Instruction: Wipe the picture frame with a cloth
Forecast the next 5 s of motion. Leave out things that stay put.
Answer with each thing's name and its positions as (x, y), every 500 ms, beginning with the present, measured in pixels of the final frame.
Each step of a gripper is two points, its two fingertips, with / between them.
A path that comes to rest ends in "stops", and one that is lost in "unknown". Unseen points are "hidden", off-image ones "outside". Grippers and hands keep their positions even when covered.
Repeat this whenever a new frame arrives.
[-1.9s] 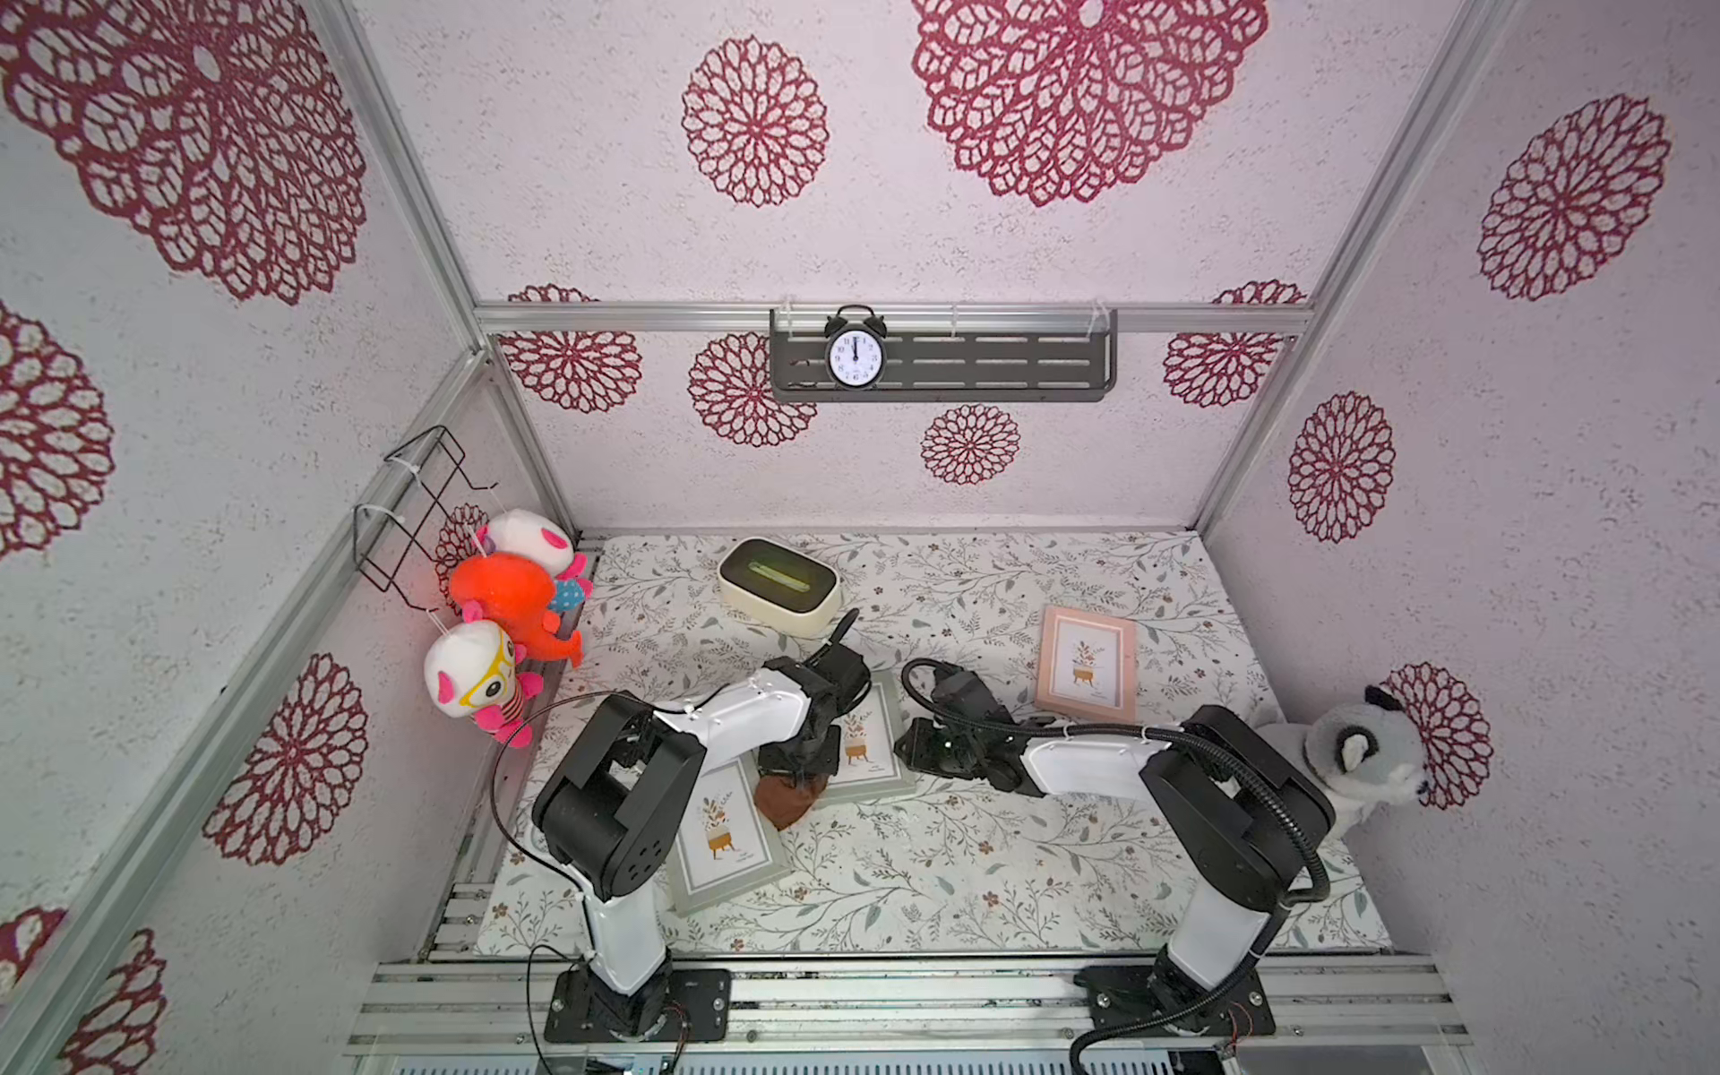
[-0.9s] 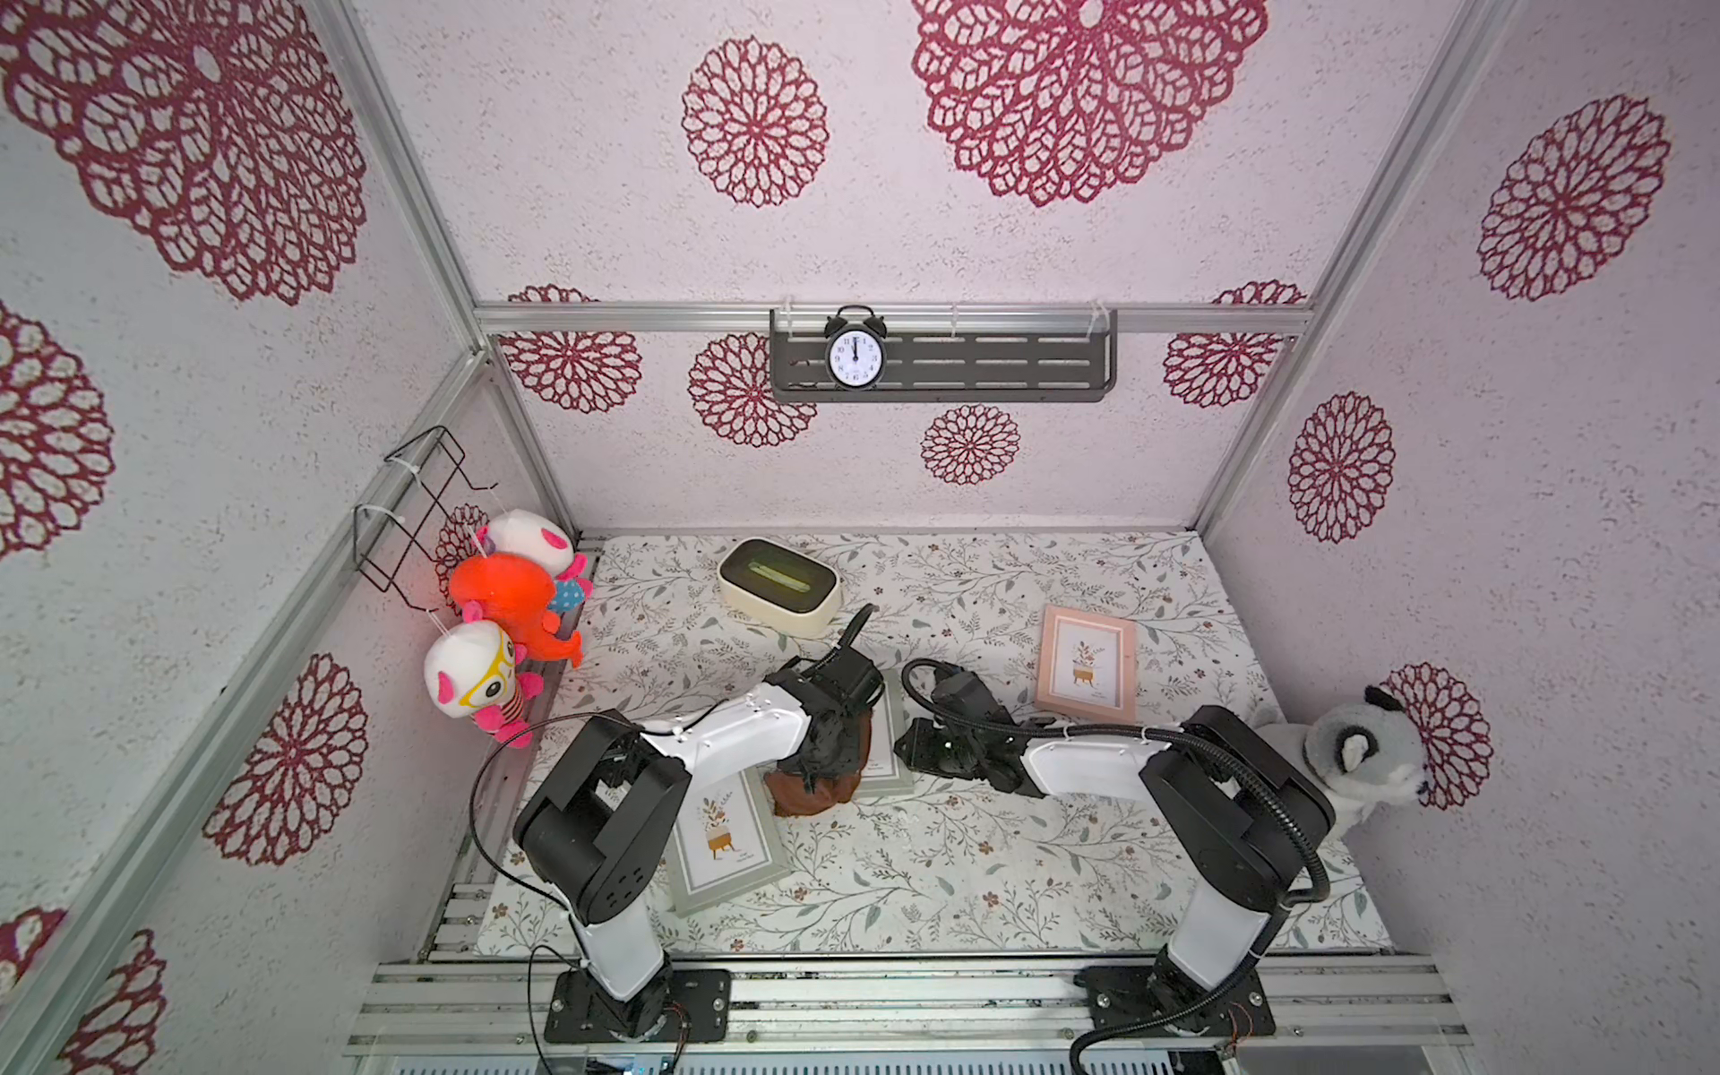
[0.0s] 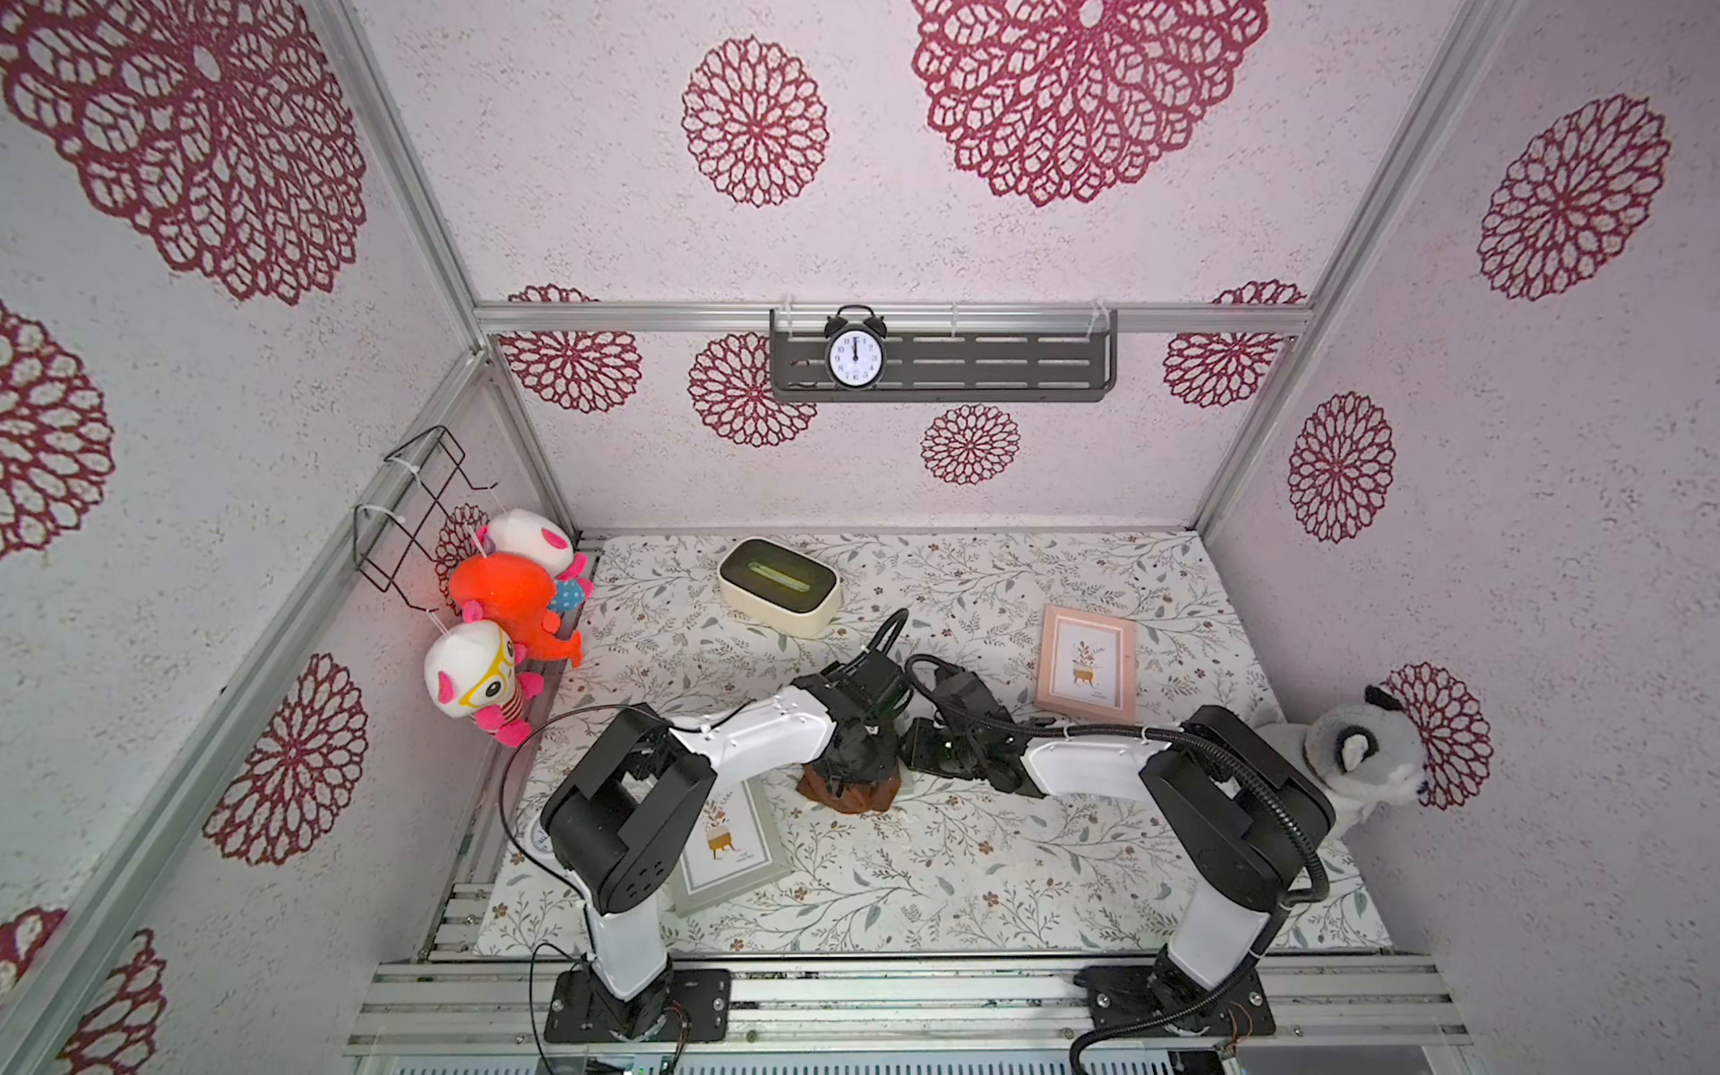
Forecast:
brown cloth: (849, 779) (847, 774) (863, 774) (896, 762) (929, 751) (962, 739) (957, 742) (952, 744) (951, 752) stops
robot's left gripper: (866, 774)/(870, 775) (866, 771)/(869, 771) (881, 774)/(885, 774) (923, 728)/(926, 727) (979, 720)/(982, 719) (951, 721)/(969, 717) (946, 720)/(963, 714) (938, 726)/(956, 718) (901, 683)/(920, 673) (869, 687)/(889, 677) (823, 716)/(845, 708)
robot's right gripper: (897, 752)/(909, 755) (896, 752)/(909, 756) (918, 776)/(946, 784) (936, 769)/(983, 780) (978, 764)/(1034, 778) (974, 752)/(1028, 768) (944, 729)/(983, 742) (950, 742)/(952, 742) (967, 771)/(981, 775) (941, 739)/(999, 750) (933, 755)/(954, 757)

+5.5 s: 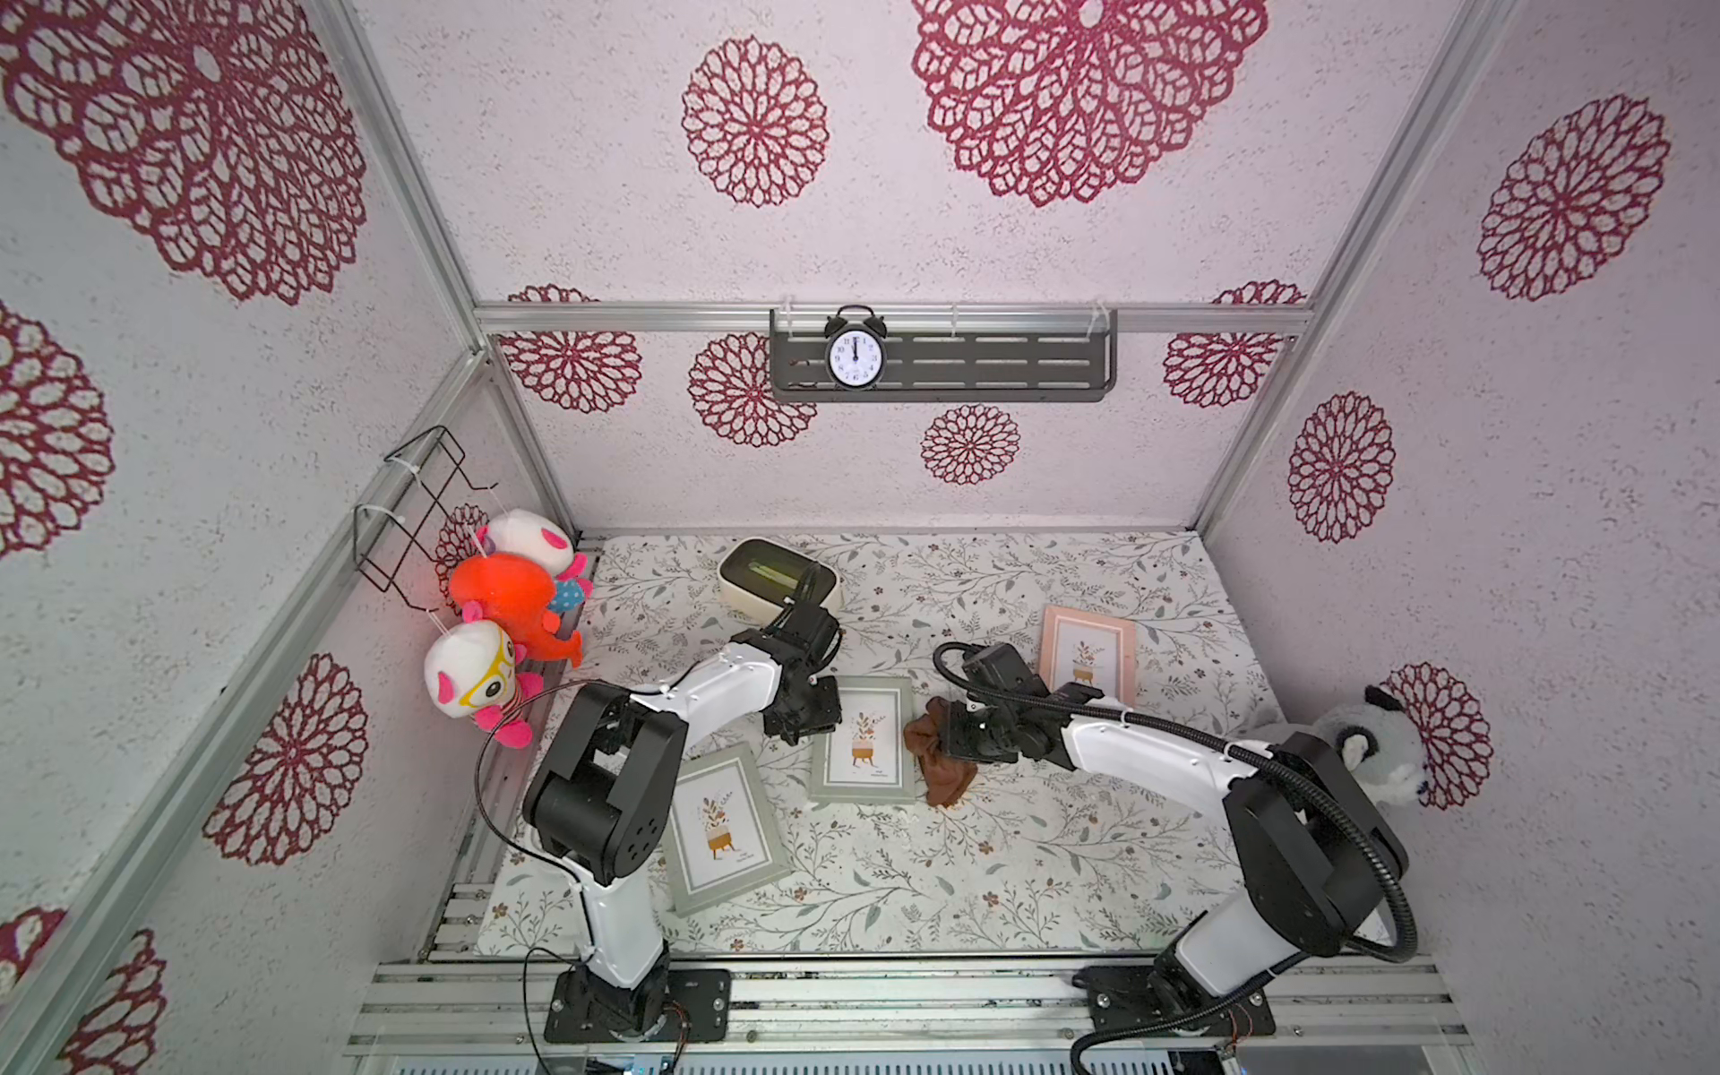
brown cloth: (941, 750) (914, 738) (900, 725) (916, 734) (930, 744) (922, 718) (916, 714) (909, 710) (903, 707) stops
robot's right gripper: (937, 742)/(945, 743) (901, 754)/(908, 754) (890, 718)/(896, 718) (910, 720)/(917, 721) (923, 740)/(929, 740) (917, 710)/(923, 710) (915, 766)/(921, 766) (921, 724)/(928, 724) (904, 696)/(910, 697) (895, 702)/(901, 702) (878, 692)/(884, 693)

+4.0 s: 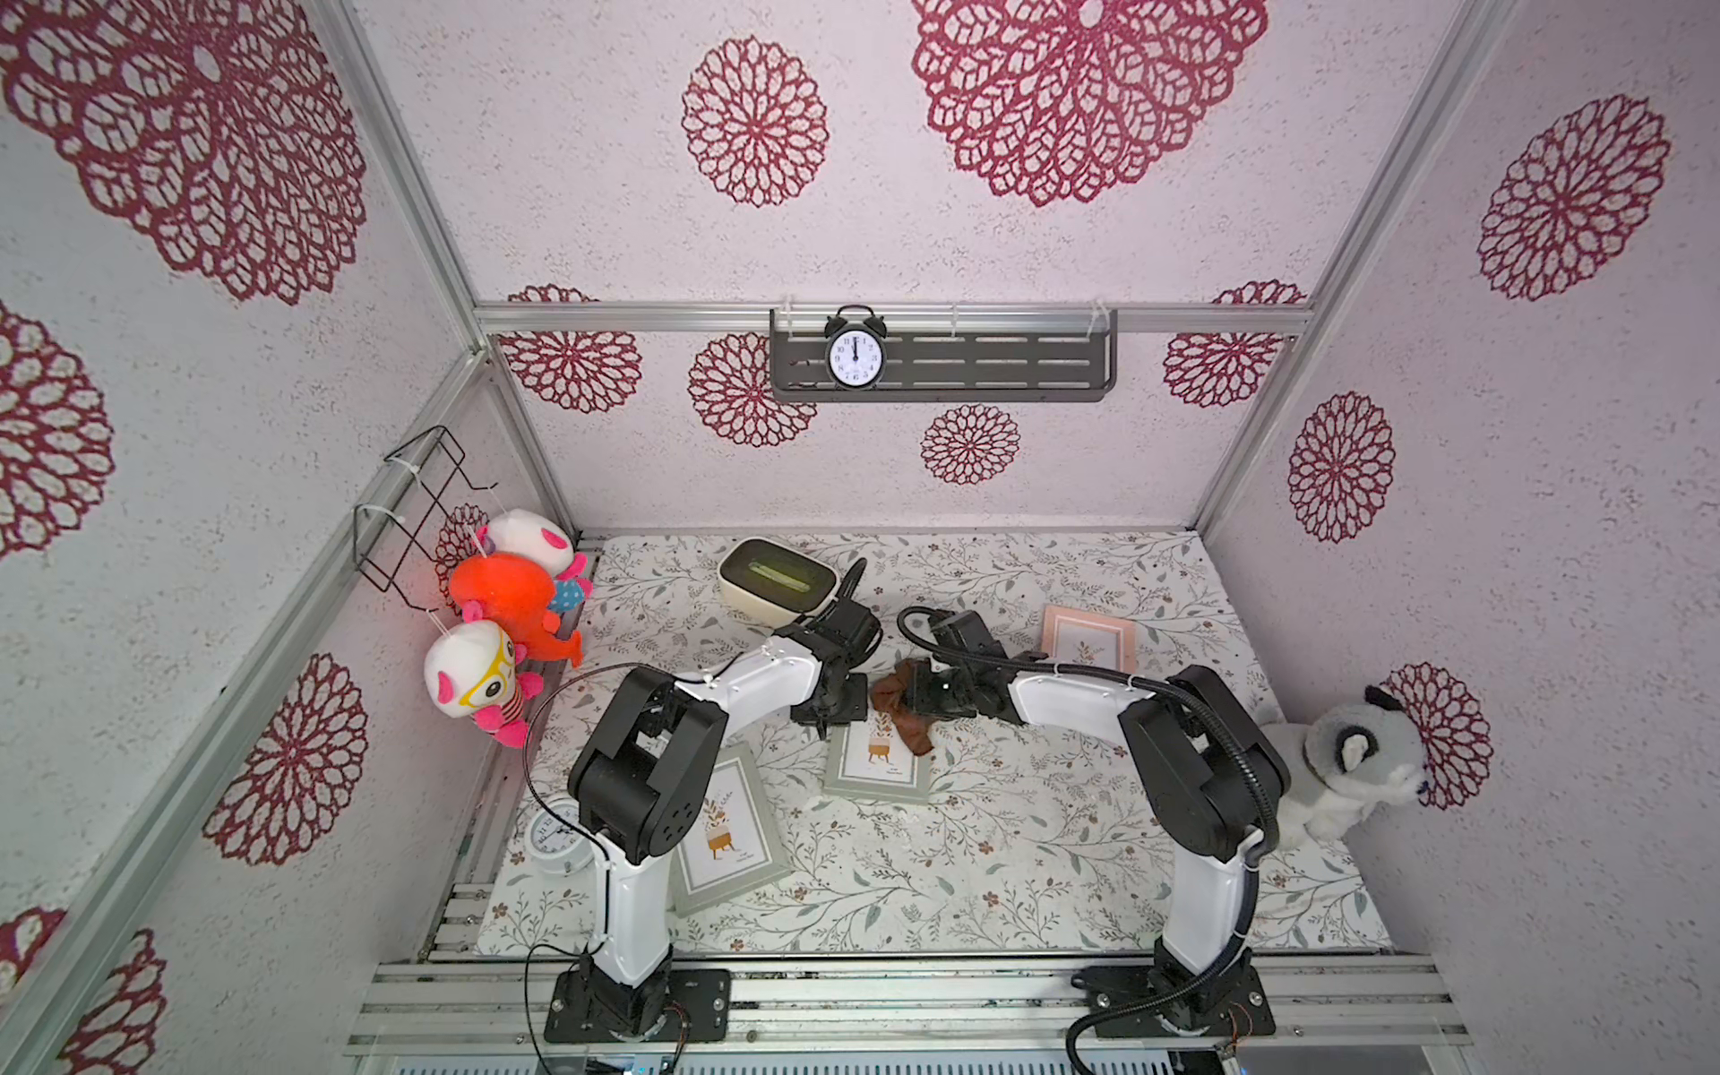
brown cloth: (903, 707) (897, 706) (892, 705) (910, 708) (936, 725) (927, 769) (928, 758) (926, 778) (911, 798) (892, 804) (873, 809)
robot's right gripper: (904, 696)/(910, 697) (895, 702)/(901, 702) (878, 692)/(884, 693) (922, 699)/(928, 700) (933, 722)/(940, 722) (926, 769)/(933, 770) (931, 737)/(937, 737) (930, 789)/(936, 789) (888, 790)/(894, 789) (871, 799)/(878, 797) (895, 815)/(902, 813)

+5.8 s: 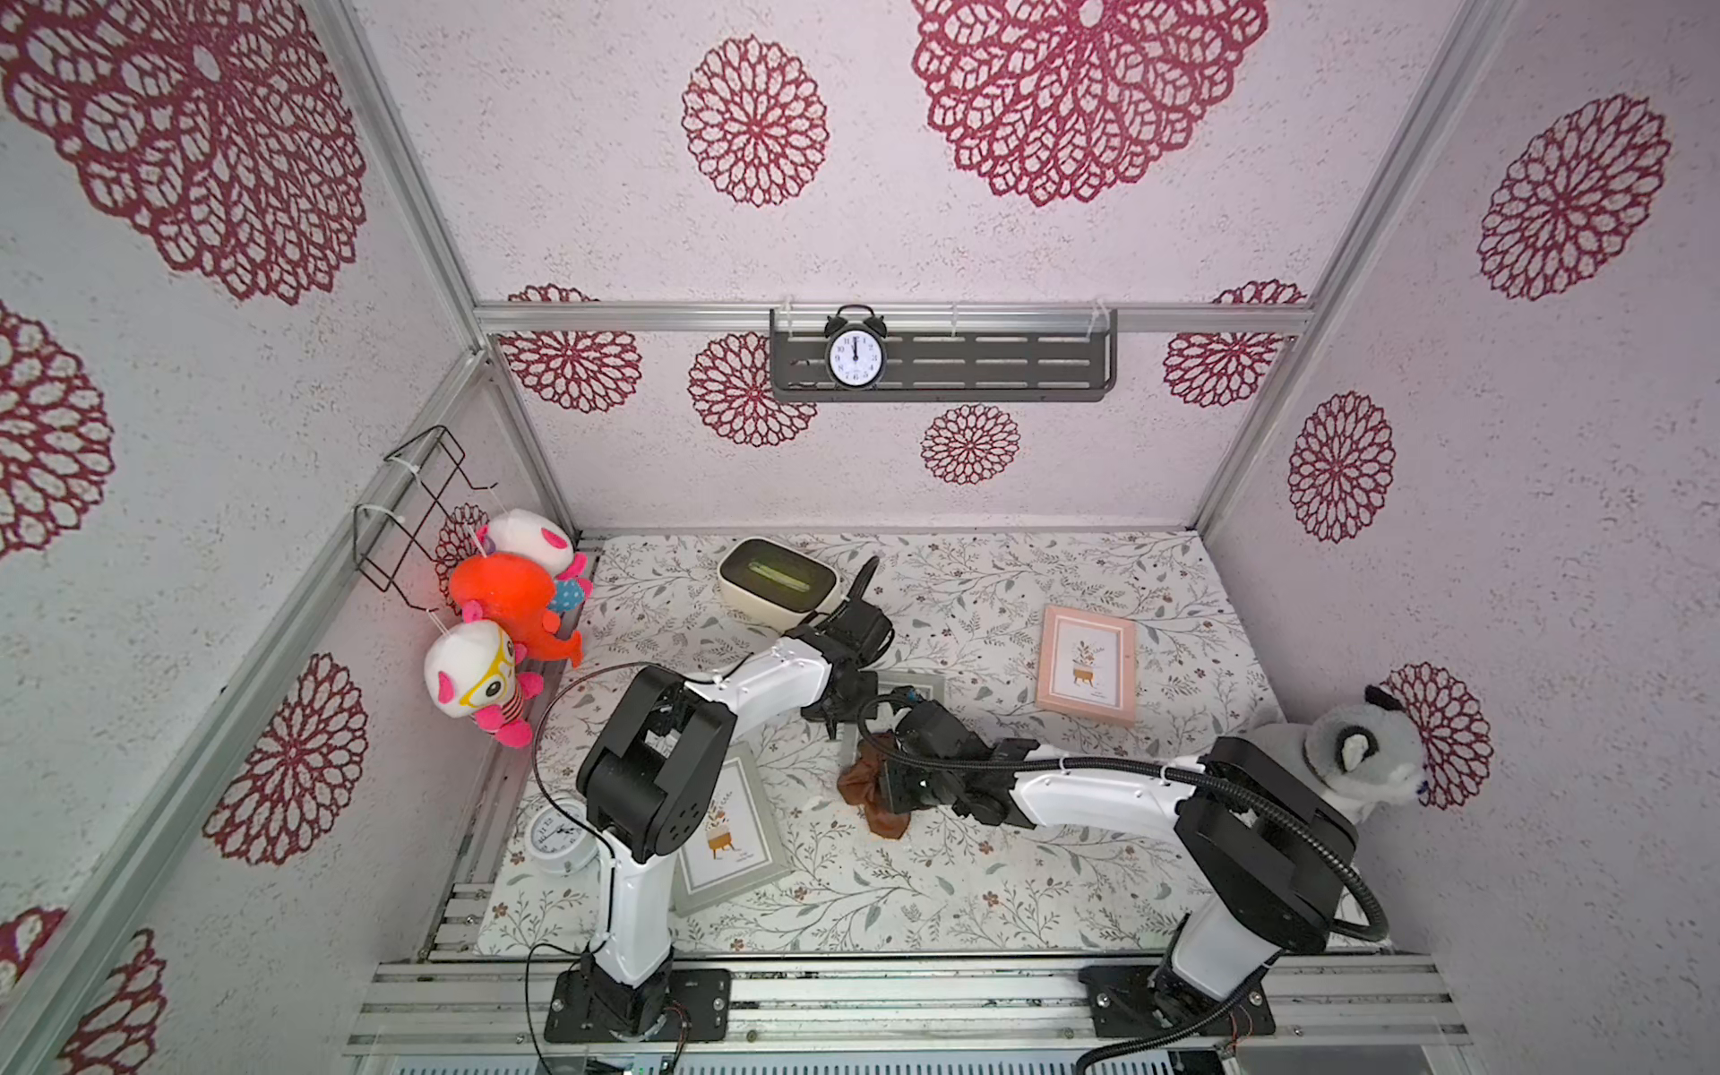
brown cloth: (876, 785) (882, 768) (889, 752) (891, 744) (894, 747) (917, 745) (969, 731) (1025, 743) (1054, 753) (1062, 761) (1102, 739)
grey-green picture frame: (892, 734) (893, 734) (894, 734) (895, 734) (895, 734) (895, 734) (899, 737) (907, 742) (891, 744) (847, 750) (822, 753)
robot's left gripper: (847, 720)/(849, 720) (848, 720)/(849, 720) (849, 720)/(851, 720) (849, 721)/(851, 721) (849, 721)/(851, 721) (849, 720)/(851, 720) (849, 718)/(861, 718) (899, 699)/(931, 701) (935, 727)/(968, 735) (866, 732)/(897, 739) (842, 716)/(876, 721)
robot's right gripper: (879, 780)/(886, 778) (921, 780)/(928, 780) (901, 732)/(908, 732) (896, 756)/(903, 756) (898, 728)/(905, 729) (918, 737)/(924, 737) (974, 716)/(981, 717) (1021, 734)/(1028, 736) (1062, 749)/(1069, 752) stops

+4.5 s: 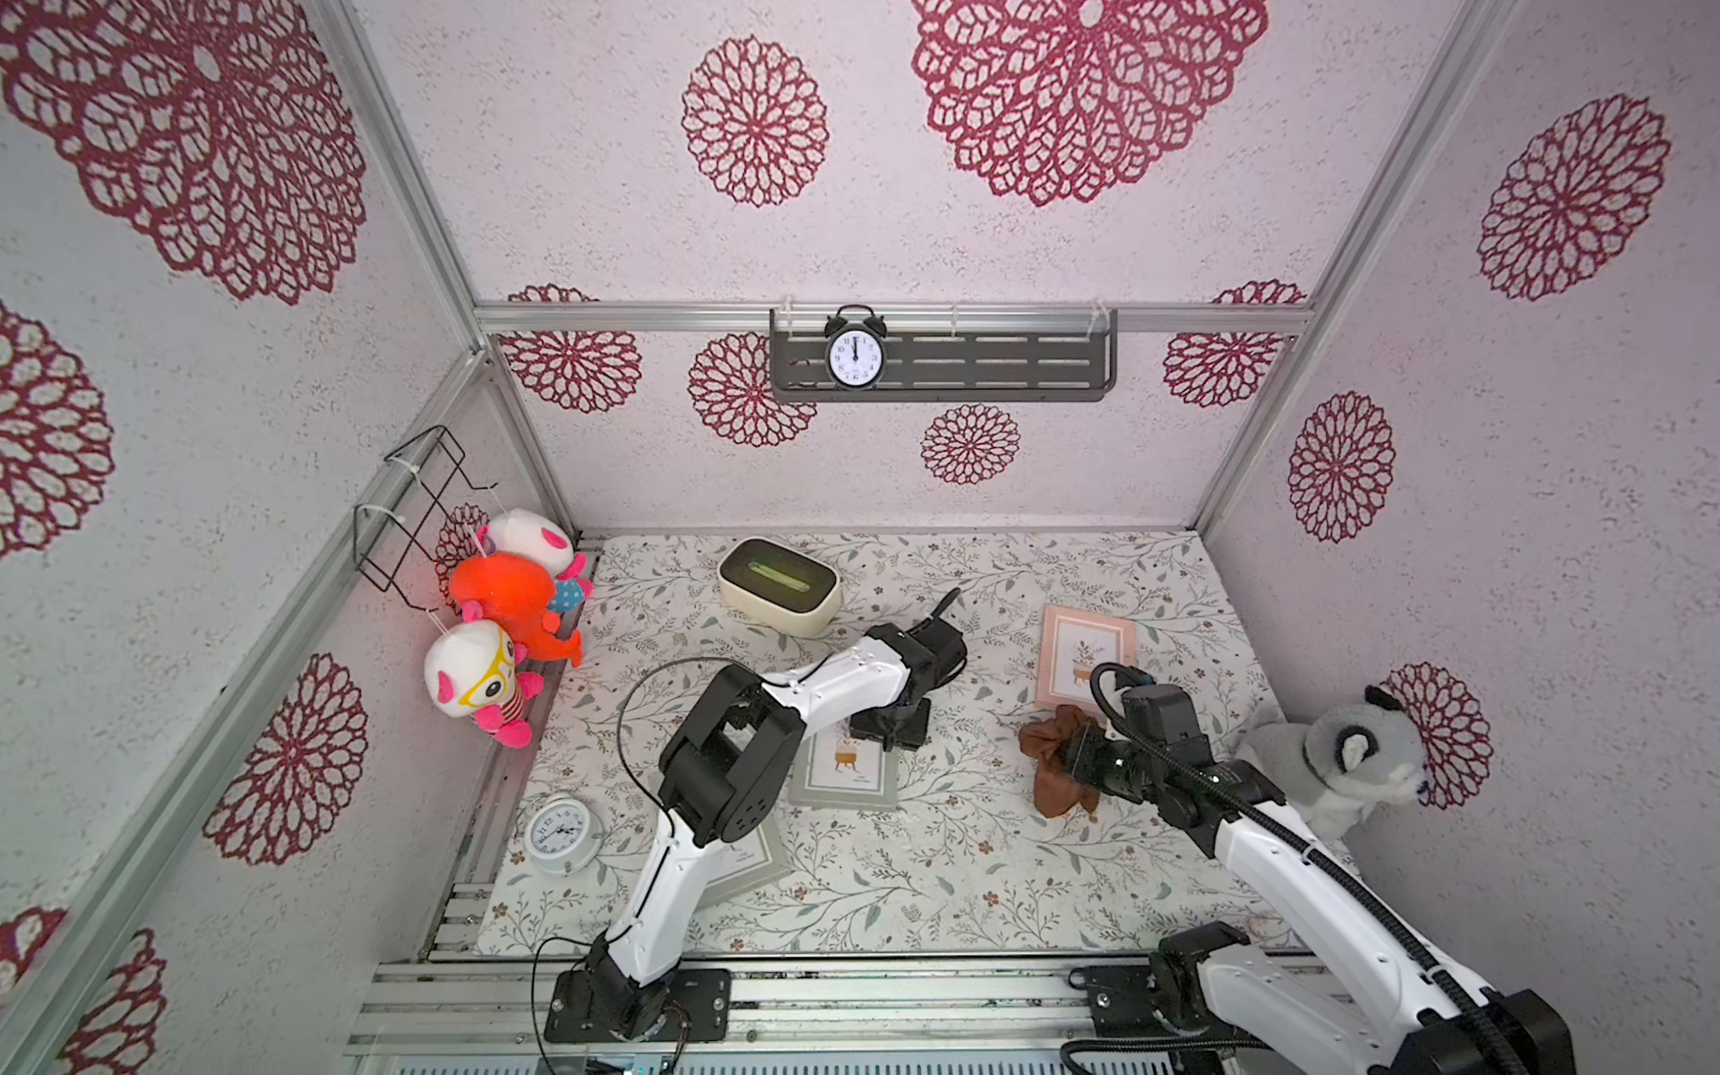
brown cloth: (1062, 761) (1102, 739) (1144, 722) (1136, 740) (1112, 759) (1098, 784) (1091, 814) stops
grey-green picture frame: (847, 750) (822, 753) (801, 755) stops
robot's left gripper: (866, 732)/(897, 739) (842, 716)/(876, 720) (891, 689)/(927, 692) (973, 621)/(1013, 625) (1001, 642)/(1045, 646) (980, 675)/(1023, 679) (972, 657)/(1016, 661) (978, 668)/(1021, 673) (994, 727)/(1028, 740) (1032, 755)/(1063, 775) (1033, 764)/(1067, 784)
robot's right gripper: (1059, 750)/(1066, 752) (1059, 758)/(1066, 760) (1145, 702)/(1152, 706) (1159, 732)/(1165, 737) (1141, 730)/(1147, 735) (1085, 806)/(1097, 814) (1074, 771)/(1138, 803) (1074, 747)/(1141, 780) (1064, 767)/(1111, 799) (1062, 749)/(1099, 786) (1062, 749)/(1093, 791)

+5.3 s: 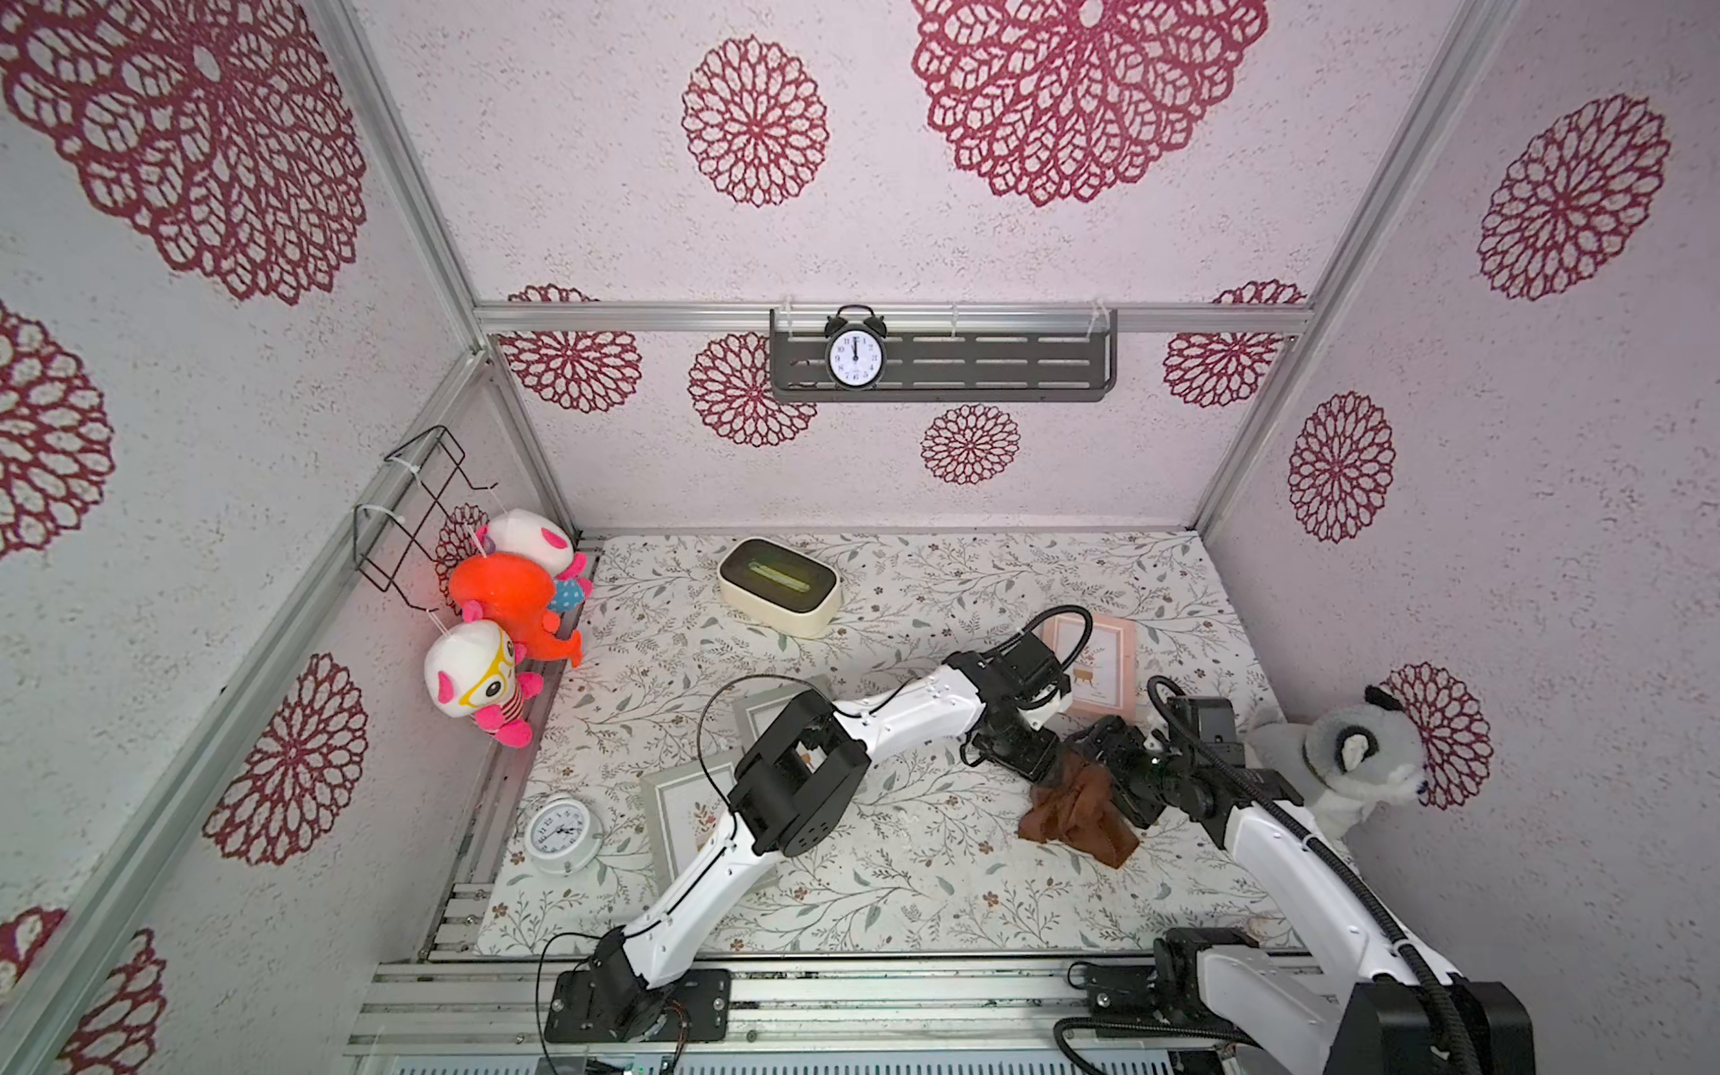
pink picture frame: (1086, 664) (1086, 664) (1086, 664) (1086, 664) (1083, 664) (1051, 664) (1014, 665) (968, 669) (957, 669) (952, 669) (942, 678)
robot's left gripper: (1026, 767)/(1059, 784) (1013, 771)/(1045, 788) (991, 771)/(1032, 790) (969, 675)/(1015, 685) (932, 693)/(977, 697) (924, 696)/(969, 700) (916, 695)/(961, 698) (901, 693)/(946, 694) (888, 676)/(927, 674) (893, 674)/(920, 670) (895, 694)/(911, 690)
robot's right gripper: (1067, 740)/(1101, 786) (1094, 701)/(1143, 748) (1123, 659)/(1178, 705) (1109, 668)/(1152, 705) (1106, 642)/(1145, 671) (1085, 628)/(1124, 650) (1001, 643)/(1041, 657) (965, 668)/(1005, 684) (966, 672)/(1007, 688) (972, 675)/(998, 684) (971, 689)/(987, 696)

